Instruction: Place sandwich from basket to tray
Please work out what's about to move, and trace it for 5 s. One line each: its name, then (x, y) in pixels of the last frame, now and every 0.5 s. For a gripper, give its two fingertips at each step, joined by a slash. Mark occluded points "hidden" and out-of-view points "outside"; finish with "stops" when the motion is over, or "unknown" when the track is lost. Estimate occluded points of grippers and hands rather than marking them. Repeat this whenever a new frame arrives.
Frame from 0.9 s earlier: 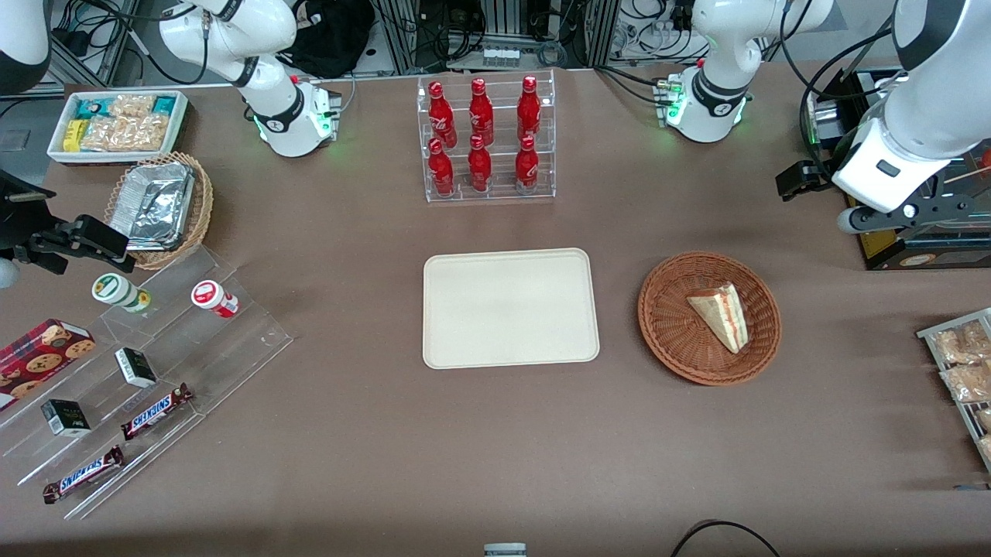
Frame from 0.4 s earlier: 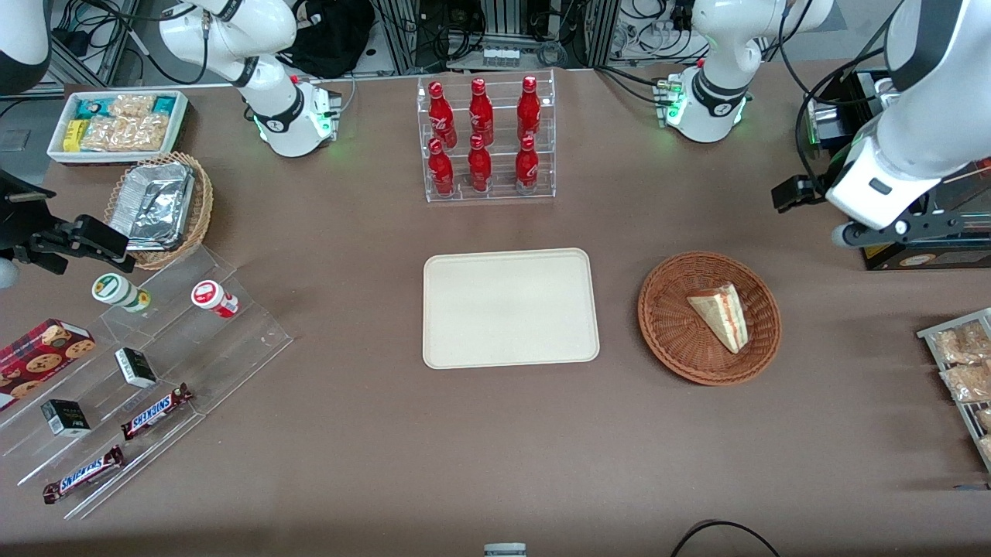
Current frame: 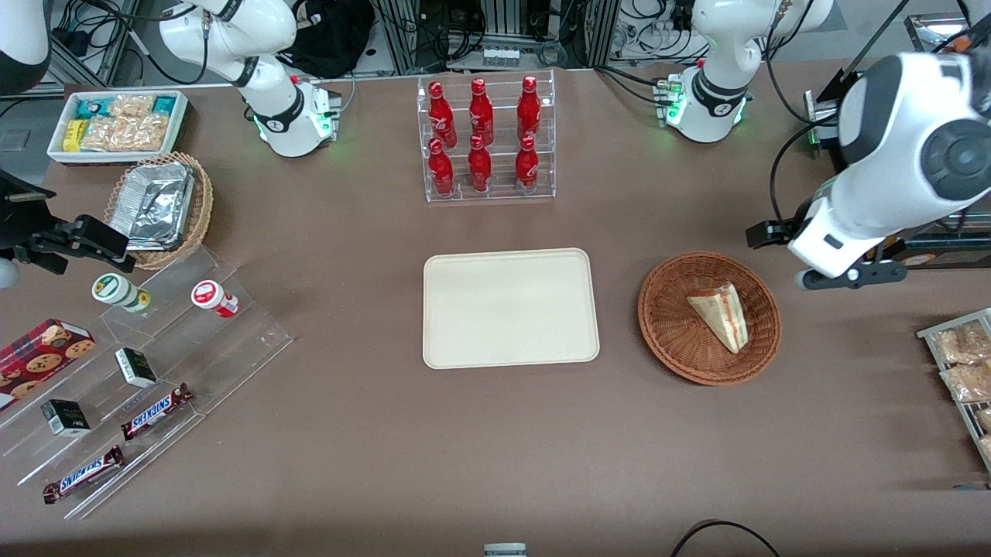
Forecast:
wedge sandwich: (720, 316) (720, 316) (720, 316) (720, 316) (720, 316) (703, 314) (675, 312) (647, 310) (590, 312) (554, 312) (532, 312)
gripper: (756, 244)/(812, 237) (726, 271)/(775, 266) (716, 291)/(757, 274) (710, 306)/(742, 280) (704, 312)/(733, 286) (708, 308)/(722, 295) (723, 293)/(729, 289) (653, 282)/(660, 280) (587, 287)/(593, 286) (528, 287)/(535, 286) (499, 282)/(505, 280)

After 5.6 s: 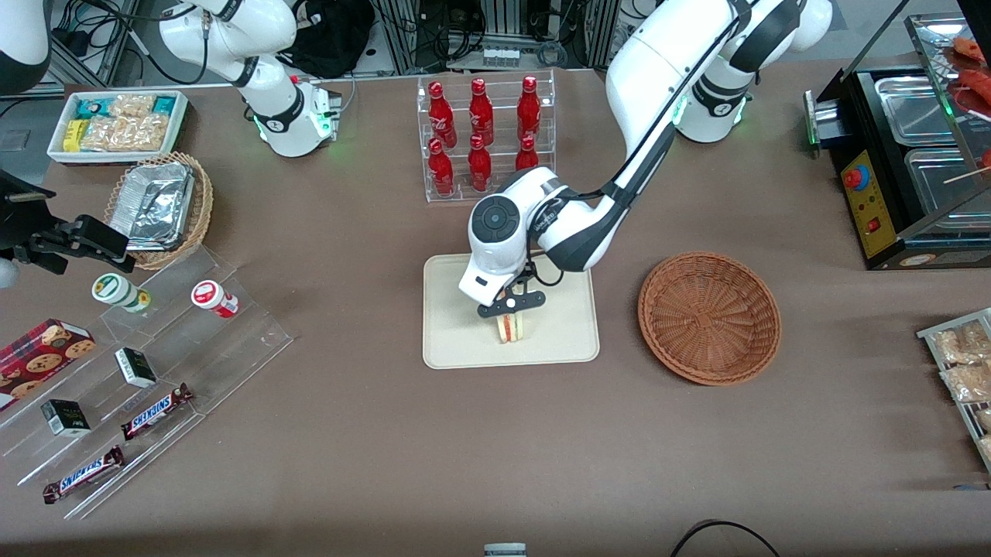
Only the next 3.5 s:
gripper: (501, 289)/(507, 288) (503, 291)/(509, 289) (488, 292)/(516, 285) (528, 292)/(574, 279) (633, 310)/(684, 299) (710, 293)/(764, 288) (771, 248)/(829, 248) (799, 218)/(861, 217)

